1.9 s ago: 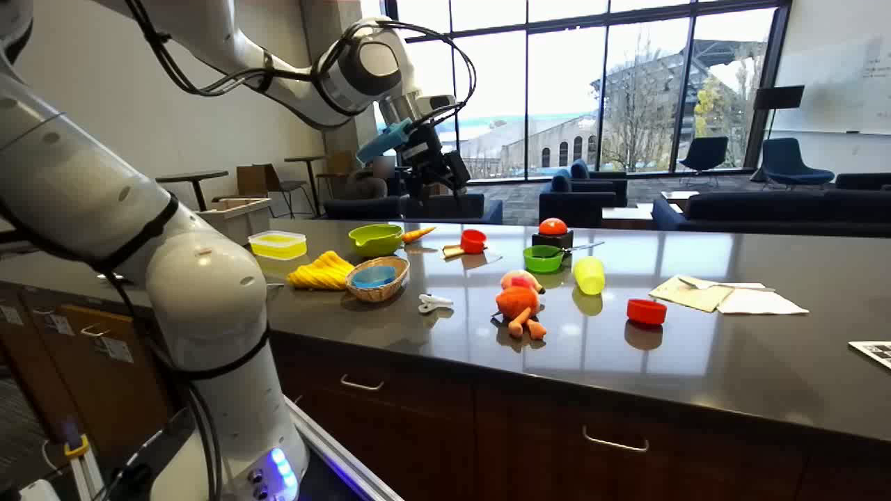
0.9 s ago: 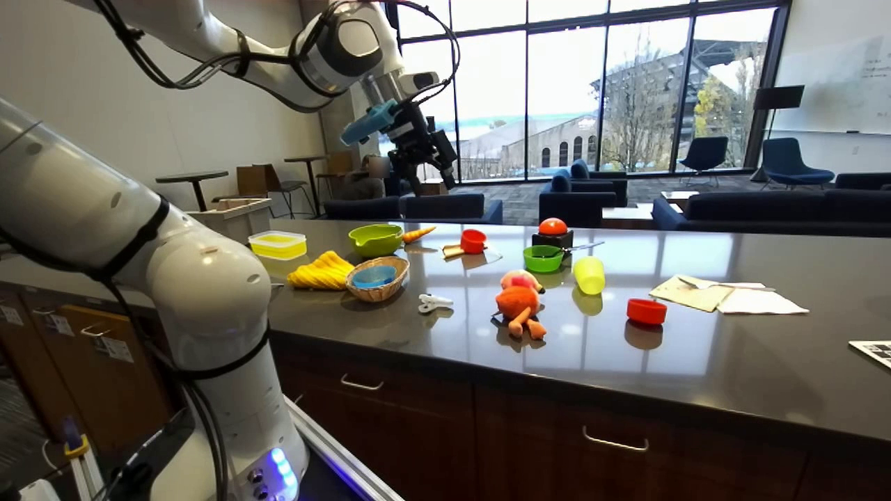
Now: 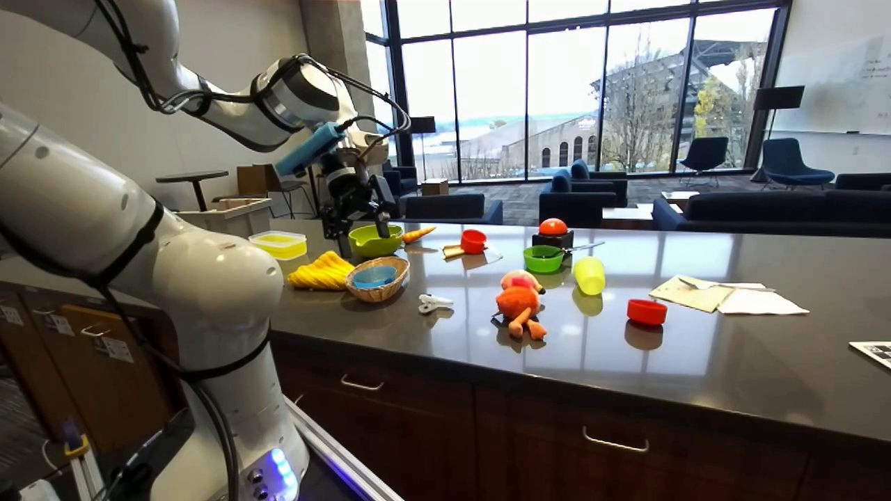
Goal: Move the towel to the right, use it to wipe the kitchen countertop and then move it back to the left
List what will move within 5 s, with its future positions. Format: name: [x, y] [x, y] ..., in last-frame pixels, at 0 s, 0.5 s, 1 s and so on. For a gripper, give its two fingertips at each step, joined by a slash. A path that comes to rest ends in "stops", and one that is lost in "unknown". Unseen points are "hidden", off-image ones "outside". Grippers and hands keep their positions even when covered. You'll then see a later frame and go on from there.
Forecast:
gripper: [387, 241]/[351, 259] [382, 240]/[342, 261] [334, 247]/[291, 275] [289, 227]/[257, 262] [267, 203]/[239, 233] [299, 172]/[269, 193] [322, 163]/[287, 181] [304, 171]/[272, 188] [289, 152]/[264, 171] [358, 153]/[332, 166] [370, 200]/[341, 201]

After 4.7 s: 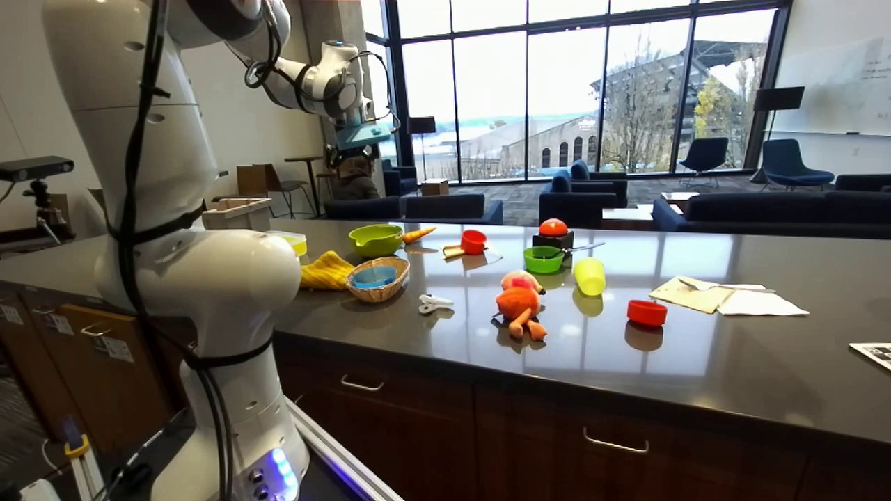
yellow towel: [322, 273] [322, 273] [322, 273] [322, 273] [322, 273] [322, 273] [321, 275] [319, 280] [319, 278] [319, 272] [337, 255]
gripper: [369, 172]/[341, 179] [370, 214]/[340, 211] [346, 222]/[316, 210] [339, 222]/[308, 214] [355, 256]/[325, 254] [384, 278]/[356, 275] [371, 282]/[343, 277] [349, 291]/[321, 286] [339, 294]/[327, 292] [332, 280]/[329, 279] [347, 239]/[344, 239]

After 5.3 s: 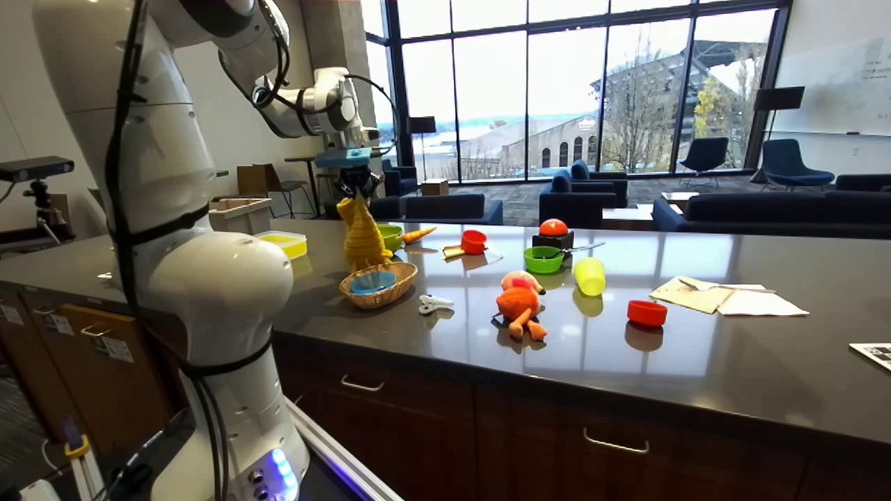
yellow towel: [363, 237] [399, 216] [439, 199] [438, 220] [464, 230] [458, 243] [452, 256] [450, 264] [454, 264] stops
gripper: [367, 211]/[365, 211] [398, 182]/[395, 182] [435, 166]/[433, 166] [439, 187]/[436, 186] [458, 195]/[456, 194] [457, 215]/[456, 214] [446, 239]/[445, 238] [439, 253]/[437, 252] [452, 257]/[450, 256] [475, 260]/[474, 259] [473, 255]/[472, 253]

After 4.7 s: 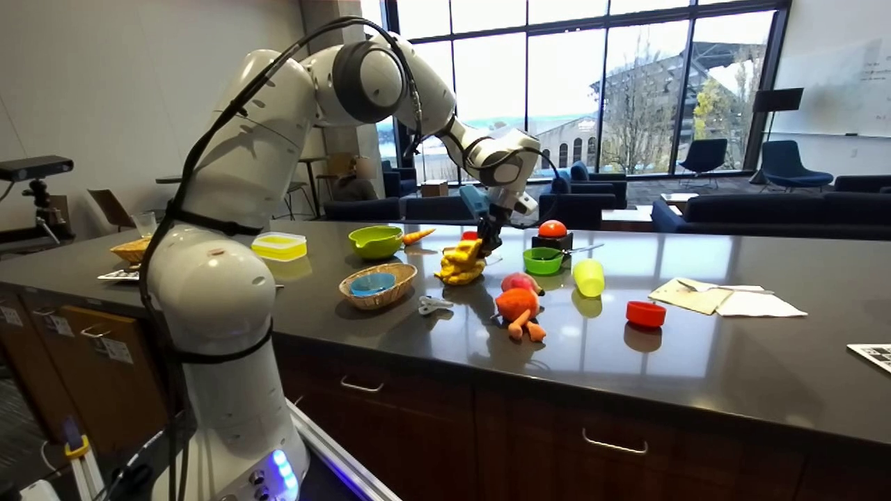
yellow towel: [462, 263] [457, 264] [454, 264] [454, 264] [454, 263] [454, 264] [454, 264] [454, 264] [451, 264] [444, 266] [438, 268]
gripper: [480, 258]/[479, 256] [459, 255]/[458, 253] [448, 259]/[447, 258] [452, 262]/[447, 256] [472, 263]/[458, 251] [479, 262]/[463, 252] [467, 266]/[452, 256] [478, 268]/[463, 257] [487, 267]/[474, 254] [458, 274]/[442, 262] [453, 274]/[440, 265]

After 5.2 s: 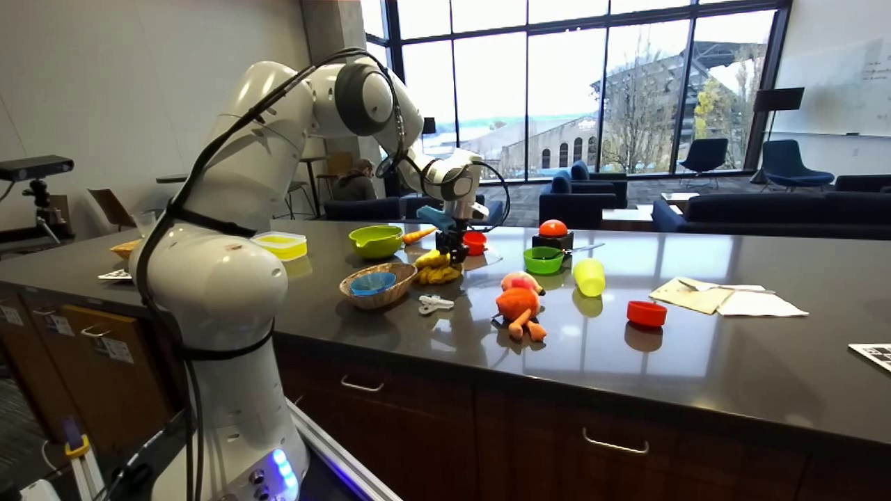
yellow towel: [436, 269] [454, 270] [471, 271] [459, 270] [444, 270] [454, 270] [454, 270] [424, 267] [415, 260] [411, 255] [403, 253]
wicker basket: [379, 285] [379, 285] [379, 285] [379, 285] [379, 285] [379, 285] [379, 285] [371, 287] [362, 292] stops
blue bowl: [373, 285] [373, 285] [373, 285] [373, 285] [373, 285] [373, 285] [373, 285] [365, 287] [355, 291] stops
gripper: [451, 273]/[442, 267] [454, 270]/[452, 268] [486, 272]/[484, 270] [471, 273]/[468, 271] [452, 271]/[450, 269] [471, 270]/[469, 269] [463, 271]/[461, 269] [430, 261]/[427, 259] [417, 252]/[414, 251] [424, 237]/[421, 236] [404, 244]/[401, 243]

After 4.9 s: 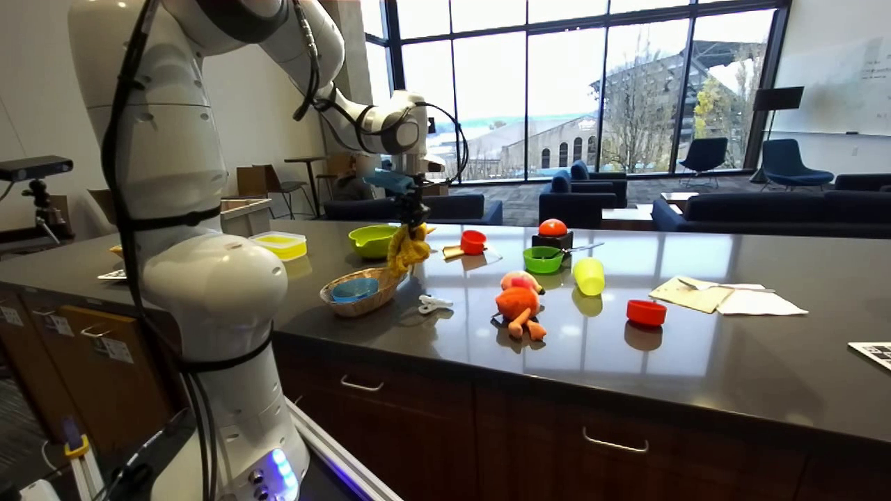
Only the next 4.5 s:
yellow towel: [408, 250] [374, 270] [365, 270] [339, 261] [326, 250] [330, 244] [329, 259] [329, 273] stops
wicker basket: [362, 292] [359, 295] [355, 296] [347, 298] stops
gripper: [412, 239]/[409, 238] [368, 269]/[364, 269] [360, 270]/[356, 269] [328, 256]/[324, 256] [327, 238]/[323, 239] [329, 233]/[326, 235] [328, 248]/[322, 251] [342, 225]/[321, 231] [379, 213]/[351, 212] [383, 205]/[356, 204]

